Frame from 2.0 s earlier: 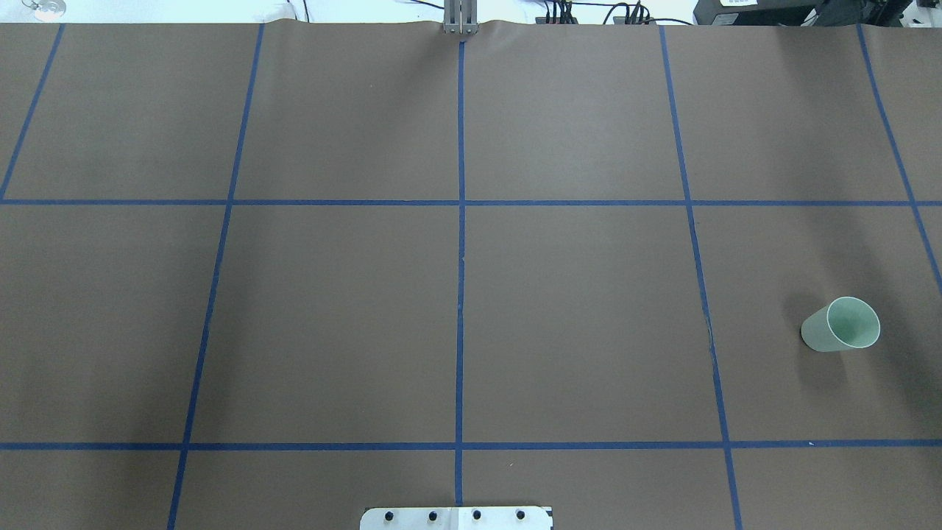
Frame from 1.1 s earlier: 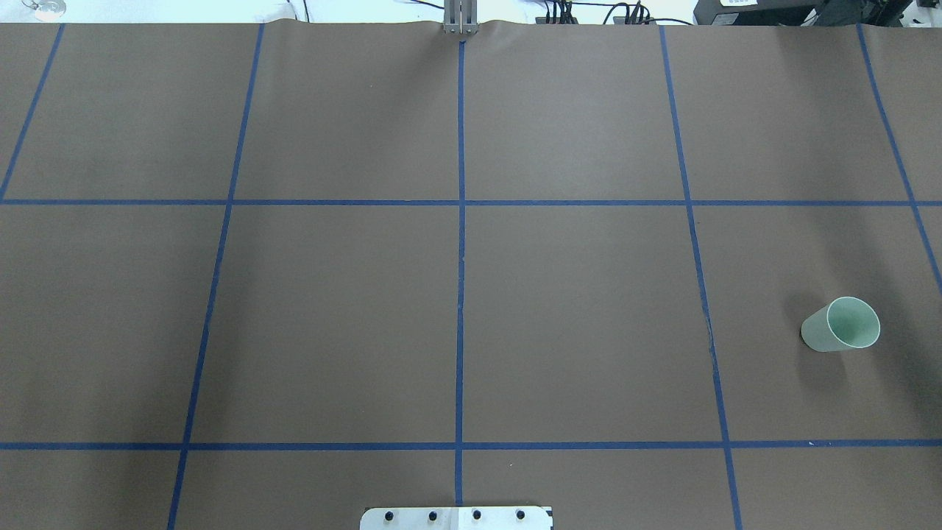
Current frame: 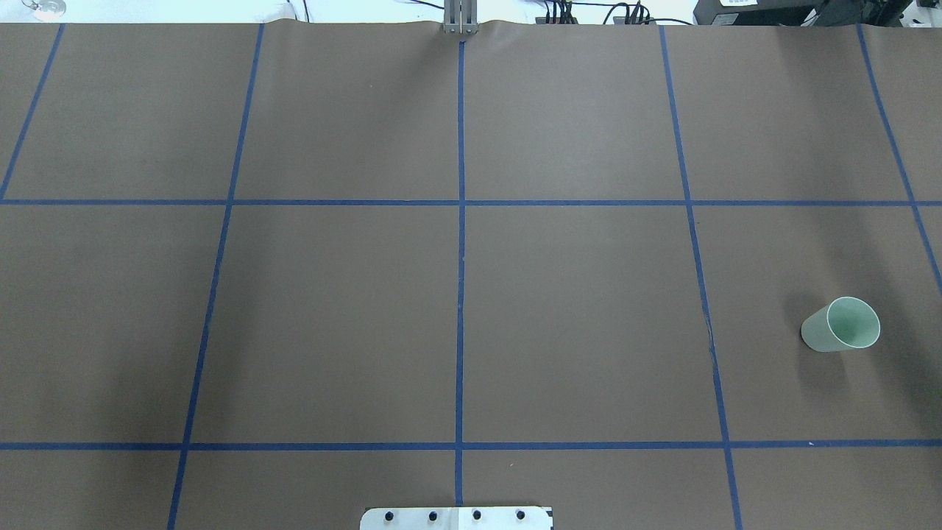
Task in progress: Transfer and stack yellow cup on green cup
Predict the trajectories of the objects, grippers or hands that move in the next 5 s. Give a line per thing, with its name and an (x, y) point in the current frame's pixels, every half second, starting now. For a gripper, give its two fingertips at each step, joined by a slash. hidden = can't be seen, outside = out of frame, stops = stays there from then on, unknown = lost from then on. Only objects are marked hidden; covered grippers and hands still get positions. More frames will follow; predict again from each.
robot's right gripper: outside outside outside (932, 159)/outside (928, 150)/outside (924, 151)/outside (921, 156)/outside stops

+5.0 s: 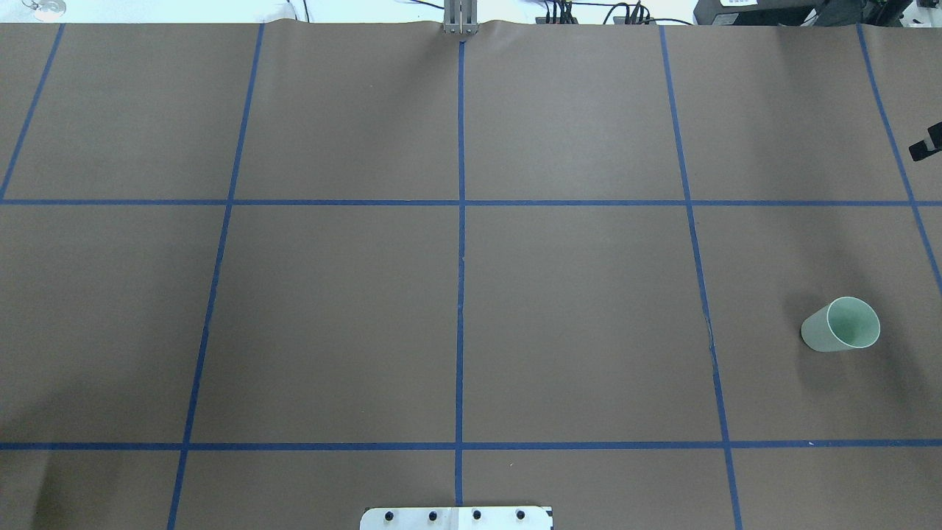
yellow cup: hidden hidden hidden hidden hidden hidden hidden hidden hidden (52, 117) (214, 86)
robot's left gripper: outside outside outside outside outside outside outside outside outside (39, 120)/(77, 102) (213, 94)/(252, 90)
robot's right gripper: (915, 154)/outside (915, 154)/outside (915, 153)/outside (915, 153)/outside (914, 153)/outside (915, 155)/outside (915, 155)/outside (916, 154)/outside (917, 159)/outside (908, 161)/outside (833, 129)/(881, 120)

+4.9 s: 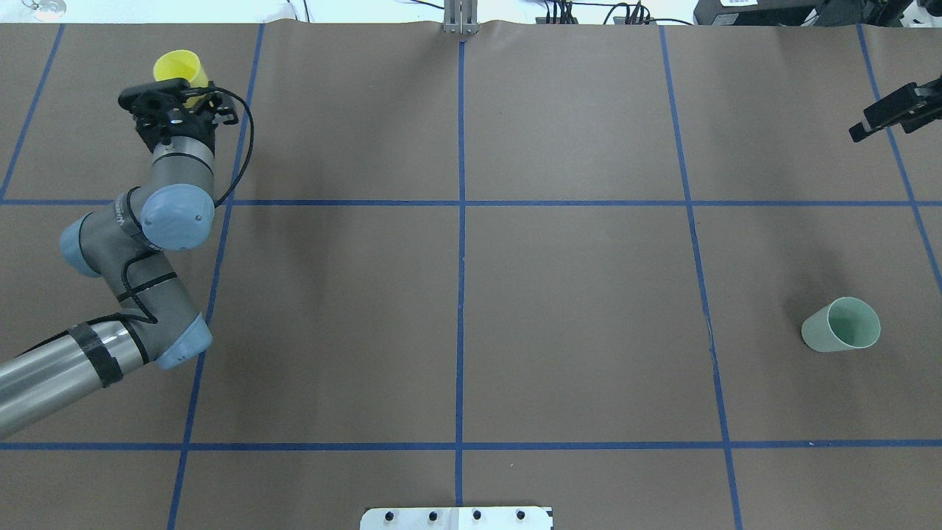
yellow cup: (183, 77) (317, 120) (432, 161) (474, 192) (489, 211) (492, 214) (500, 218) (500, 219) (500, 220) stops
robot's left gripper: (179, 93)/(218, 86) (321, 131)/(358, 138) (420, 160)/(455, 177) (461, 190)/(495, 211) (480, 210)/(513, 235) (482, 209)/(516, 234) (487, 210)/(522, 235) (488, 211)/(522, 236) (488, 211)/(522, 237) (488, 216)/(522, 242) (490, 220)/(523, 246)
robot's right gripper: (857, 136)/(906, 128) (734, 120)/(784, 110) (615, 124)/(667, 117) (543, 116)/(596, 116) (499, 143)/(553, 151) (489, 179)/(541, 186) (495, 195)/(541, 200) (504, 205)/(544, 209) (498, 217)/(536, 218) (504, 211)/(540, 210) (512, 214)/(548, 209)

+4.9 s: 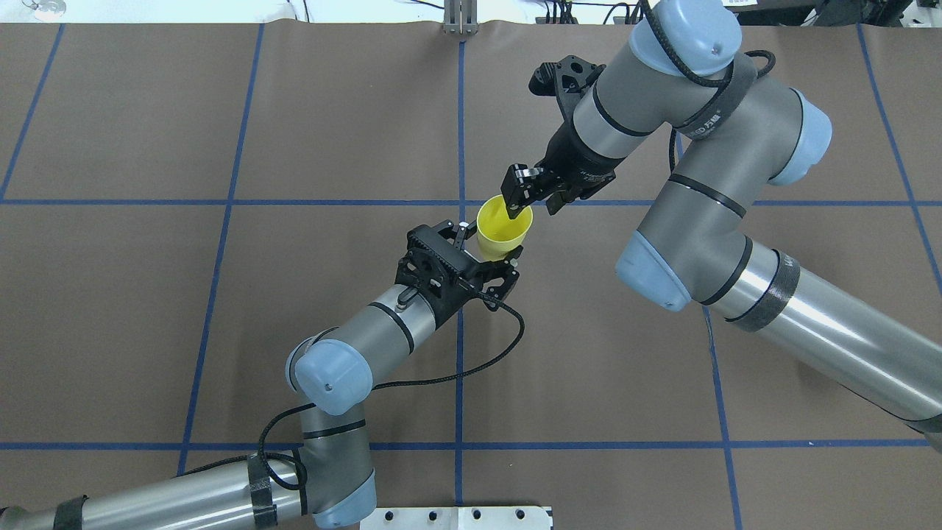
yellow cup: (502, 227) (502, 228) (502, 228) (500, 228) (505, 228) (532, 214) (630, 192) (753, 224) (836, 262) (880, 289) (879, 297)
robot's left gripper: (489, 220)/(523, 246) (490, 220)/(523, 247) (490, 221)/(523, 247) (490, 220)/(524, 247) (486, 219)/(527, 250) (478, 216)/(525, 252) (476, 212)/(524, 247) (445, 180)/(495, 204) (386, 128)/(435, 141) (347, 104)/(396, 117) (344, 107)/(392, 119)
robot's right gripper: (512, 212)/(548, 208) (510, 223)/(545, 218) (514, 224)/(538, 221) (522, 224)/(528, 223) (525, 224)/(527, 224) (547, 207)/(549, 206) (652, 181)/(654, 182) (792, 222)/(795, 222) (881, 259)/(883, 259) (911, 282)/(914, 282) (913, 290)/(915, 290)

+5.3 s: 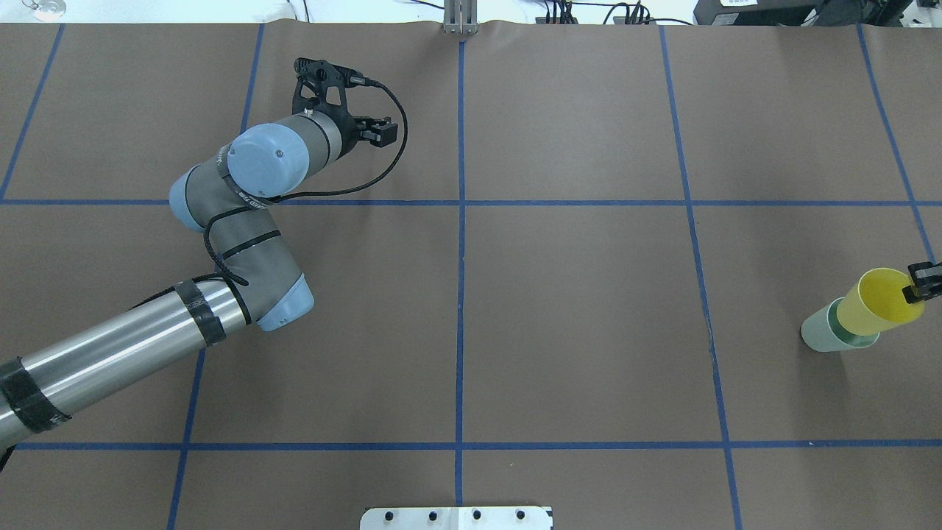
yellow cup: (879, 302) (876, 305) (871, 307) (849, 321) stops
robot's left gripper: (344, 108)/(393, 120) (344, 109)/(393, 121) (345, 109)/(393, 121) (343, 108)/(392, 120) (294, 91)/(343, 101) (182, 47)/(234, 53) outside/(37, 45) outside outside outside outside
robot's right gripper: (909, 295)/(912, 294) (905, 298)/(907, 298) (903, 297)/(905, 297) (874, 293)/(909, 289) (853, 245)/(910, 239) (841, 151)/(898, 149) (863, 97)/(919, 98) (927, 85)/outside outside outside outside

